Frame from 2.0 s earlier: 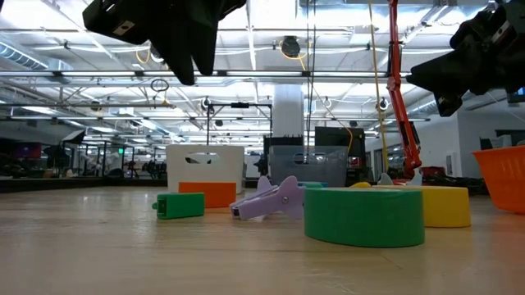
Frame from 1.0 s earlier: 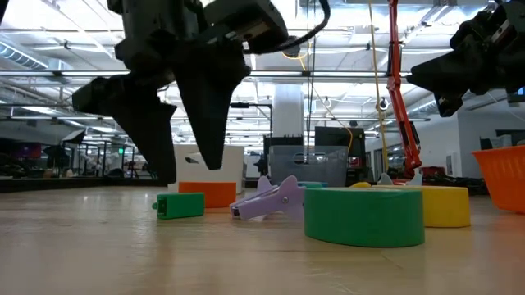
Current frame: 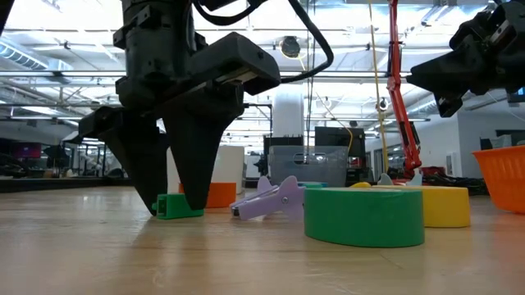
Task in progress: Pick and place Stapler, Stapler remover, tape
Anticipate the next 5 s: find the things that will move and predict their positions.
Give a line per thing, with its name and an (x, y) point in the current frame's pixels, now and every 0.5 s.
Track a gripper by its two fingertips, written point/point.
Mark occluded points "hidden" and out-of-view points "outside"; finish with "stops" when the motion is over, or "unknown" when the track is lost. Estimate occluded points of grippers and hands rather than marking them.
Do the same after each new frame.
green stapler: (179, 206) (171, 205) (143, 140) (160, 125) (191, 127) (214, 130) (210, 143) (207, 148) (205, 149) (203, 158) hidden
robot's left gripper: (159, 225)/(197, 221) (158, 227)/(171, 226) (117, 168)/(125, 166) (201, 39)/(207, 34) (218, 81)/(223, 79) (213, 141)/(216, 140) (206, 152)/(208, 151) (207, 151)/(208, 150) (205, 154)/(205, 153) (201, 164)/(201, 163) (199, 178)/(199, 178)

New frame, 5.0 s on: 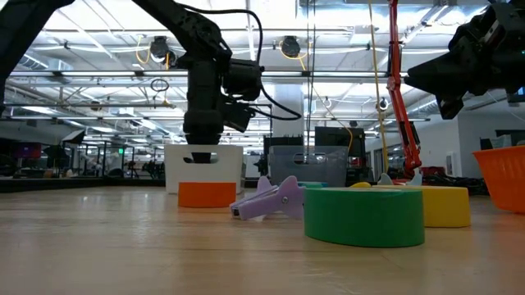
robot's left gripper: (199, 178)/(199, 178) (197, 176)/(197, 177) (201, 147)/(201, 147) (223, 113)/(229, 108) (262, 85)/(274, 72) (317, 60)/(344, 34) (312, 87)/(341, 68) (310, 118)/(340, 103) (295, 155)/(327, 144) (294, 182)/(327, 171) (296, 203)/(329, 194)

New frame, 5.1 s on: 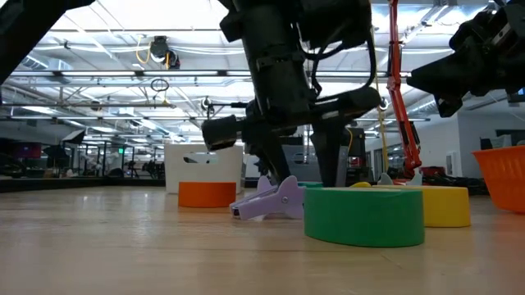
teal-green stapler: (312, 191) (312, 191) (308, 191) (311, 188) (288, 79) (247, 23) (215, 52) (213, 76) hidden hidden hidden
robot's left gripper: (297, 208)/(331, 198) (295, 209)/(329, 200) (304, 207)/(317, 204) (304, 198)/(318, 194) (281, 72)/(294, 67) (251, 21)/(262, 15) (207, 68)/(215, 66) (208, 93)/(214, 93) (220, 118)/(225, 118) (226, 153)/(233, 153) (231, 164)/(238, 164)

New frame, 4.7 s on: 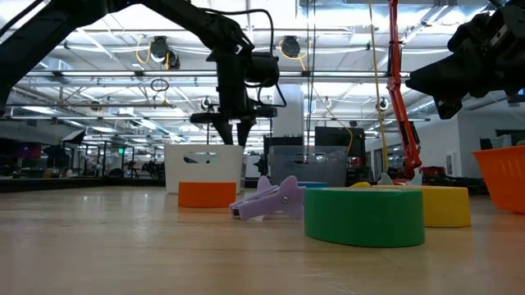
robot's left gripper: (233, 156)/(240, 156) (231, 164)/(239, 163) (233, 163)/(241, 163) (225, 174)/(234, 174) (228, 176)/(238, 176) (231, 169)/(241, 168) (244, 88)/(253, 84) (297, 47)/(304, 40) (342, 91)/(345, 90) (343, 97)/(348, 94) (290, 13)/(295, 3)
robot's right gripper: (410, 80)/(406, 86) (410, 80)/(406, 86) (410, 79)/(406, 86) (410, 79)/(406, 86) (410, 79)/(406, 86) (410, 79)/(406, 86) (410, 79)/(406, 86) (410, 79)/(406, 86) (410, 80)/(406, 86) (409, 79)/(406, 86) (409, 51)/(405, 60)

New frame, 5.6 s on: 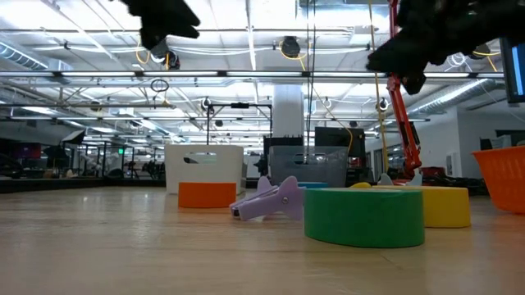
robot's left gripper: (200, 34)/(201, 24) (166, 36)/(165, 25) (163, 43)/(162, 33) stops
robot's right gripper: (367, 62)/(366, 69) (361, 114)/(361, 119) (372, 147)/(372, 155) (368, 180)/(369, 184) (359, 162)/(363, 166) (362, 182)/(363, 183) (353, 177)/(352, 177) (359, 180)/(352, 178) (357, 187)/(346, 184) stops

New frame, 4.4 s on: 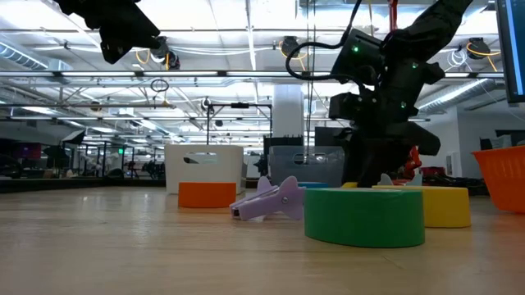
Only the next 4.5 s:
yellow stapler: (351, 190) (351, 190) (350, 190) (346, 178) (327, 120) (306, 62) (302, 50) stops
robot's left gripper: (162, 46)/(161, 35) (162, 46)/(161, 35) (162, 46)/(161, 35) (166, 38)/(166, 26) (195, 19)/(195, 6) (245, 5)/outside (277, 34)/(280, 22) (285, 26)/(288, 13) (291, 22)/(295, 4) (294, 38)/(300, 20)
robot's right gripper: (357, 191)/(345, 187) (355, 191)/(346, 187) (353, 190)/(348, 188) (354, 187)/(350, 185) (342, 114)/(339, 116) (315, 62)/(313, 66) (311, 53)/(309, 57) (311, 47)/(309, 51) stops

